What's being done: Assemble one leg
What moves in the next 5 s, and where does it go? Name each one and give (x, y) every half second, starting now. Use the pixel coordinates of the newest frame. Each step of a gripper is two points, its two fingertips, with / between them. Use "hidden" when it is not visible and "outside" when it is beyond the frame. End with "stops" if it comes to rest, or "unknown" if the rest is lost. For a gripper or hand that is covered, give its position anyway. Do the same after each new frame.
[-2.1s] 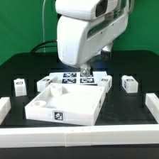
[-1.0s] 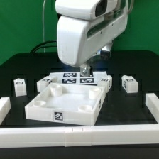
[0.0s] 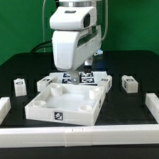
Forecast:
white square tabletop: (67, 103) (67, 103) (67, 103) (65, 104) (69, 105) (82, 107) (106, 110) (109, 111) (119, 112) stops
gripper: (77, 83)/(86, 73) (73, 89)/(80, 81) (74, 95)/(81, 87) (77, 92)/(78, 91) (77, 92)/(78, 91) (85, 93)/(86, 92) (108, 97)/(108, 96) (111, 97)/(110, 97) (114, 98)/(114, 97) (116, 103)/(112, 93) (116, 103)/(112, 93)

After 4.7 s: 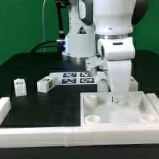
white table leg with tags: (130, 84) (130, 84) (130, 84) (130, 84) (130, 84) (130, 84) (130, 84) (130, 84) (130, 84) (130, 84) (132, 74)
gripper: (116, 103)/(112, 93) (117, 97)/(114, 88) (115, 87)/(116, 80) (109, 84)/(125, 79) (122, 81)/(145, 78) (122, 81)/(145, 78) (120, 83)/(142, 81) (116, 83)/(138, 81) (122, 85)/(136, 83) (125, 85)/(134, 84) (125, 79)/(135, 78)

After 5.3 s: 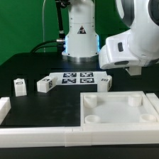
white table leg with tags: (133, 68) (135, 72) (141, 60) (141, 62) (142, 66) (143, 76) (147, 81) (151, 90) (150, 96) (152, 100) (152, 100)
gripper: (128, 67)/(138, 66) (129, 72)/(140, 71) (134, 60)/(145, 58) (132, 62)/(144, 60) (133, 63)/(145, 62) (137, 74)/(150, 72) (138, 77)/(150, 76) (144, 88)/(158, 86) (141, 92)/(155, 90) (145, 97)/(158, 95) (145, 97)/(158, 95)

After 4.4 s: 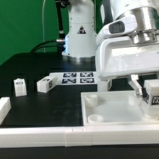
gripper: (145, 97)/(158, 95) (145, 97)/(158, 95) (140, 98)/outside (136, 99)/outside (136, 100)/outside (137, 94)/outside (136, 96)/outside (143, 94)/(157, 91) (144, 94)/(158, 92) (148, 92)/outside (153, 91)/outside

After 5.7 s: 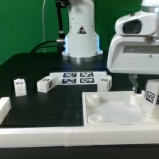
white table leg with tags: (153, 100) (153, 100) (152, 100) (152, 100) (153, 99) (152, 100) (150, 100) stops
gripper: (141, 93)/outside (142, 97)/outside (149, 96)/outside (148, 95)/outside (148, 93)/outside (149, 92)/outside (140, 90)/outside (136, 94)/outside (137, 96)/outside (143, 96)/(156, 94) (143, 96)/(156, 94)

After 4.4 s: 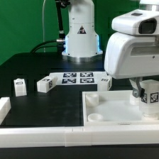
white table leg with tags: (149, 99) (149, 100) (150, 100) (152, 100) (152, 101) (151, 101) (151, 101) (151, 101) (152, 101) (154, 100) (154, 101)
gripper: (139, 97)/outside (143, 96)/(156, 94) (144, 95)/outside (146, 94)/outside (144, 93)/outside (136, 93)/outside (138, 95)/outside (143, 96)/outside (150, 96)/outside (149, 95)/outside (149, 93)/outside

